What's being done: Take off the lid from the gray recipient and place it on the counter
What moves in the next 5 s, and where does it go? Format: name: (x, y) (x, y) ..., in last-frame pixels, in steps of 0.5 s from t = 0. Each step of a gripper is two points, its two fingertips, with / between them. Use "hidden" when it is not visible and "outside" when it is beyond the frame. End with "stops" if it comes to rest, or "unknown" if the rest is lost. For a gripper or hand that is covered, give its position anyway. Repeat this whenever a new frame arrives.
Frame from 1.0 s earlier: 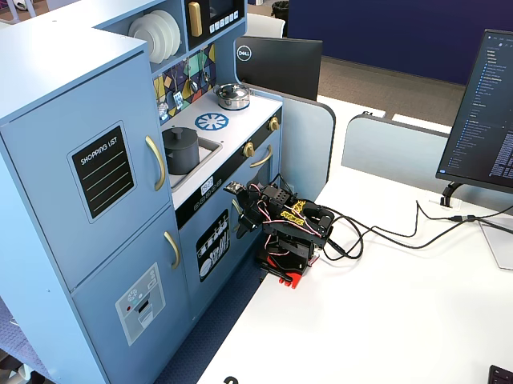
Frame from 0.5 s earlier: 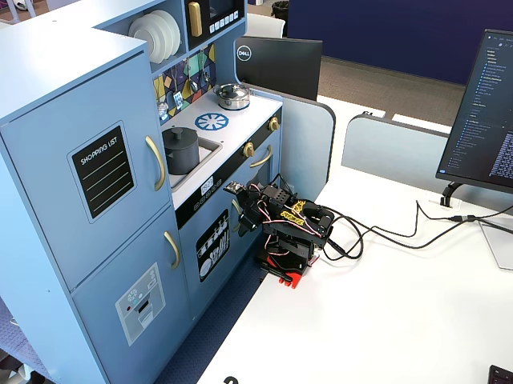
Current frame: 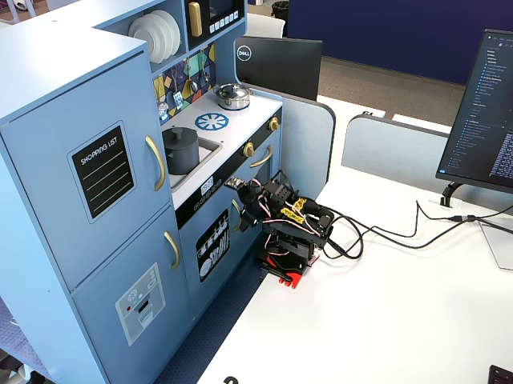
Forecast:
gray round lid with knob: (180, 137) (180, 137) (180, 137) (180, 137) (180, 137) (178, 132) (203, 117) (220, 117) (227, 128) (226, 132) (226, 132)
black robot gripper: (241, 232)/(233, 230) (219, 202)/(215, 198) (197, 172)/(196, 165) (175, 142)/(177, 133) (170, 139)/(172, 133) (169, 133)/(171, 129) (197, 117)/(200, 114) (214, 115)/(218, 113) (220, 126)/(224, 123) (219, 129)/(225, 127) (216, 128)/(227, 125)

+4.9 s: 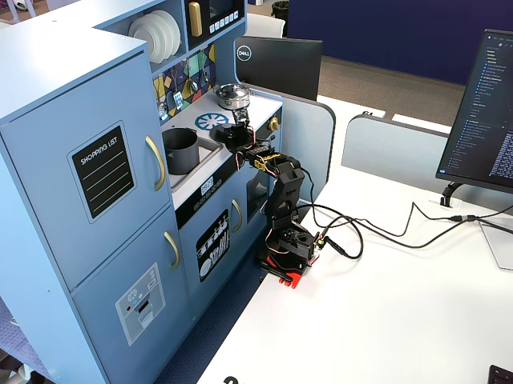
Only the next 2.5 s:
black robot gripper: (216, 129)/(226, 126) (216, 126)/(228, 124) (222, 170)/(225, 165) (234, 216)/(229, 211) (240, 236)/(233, 230) (240, 235)/(233, 230)

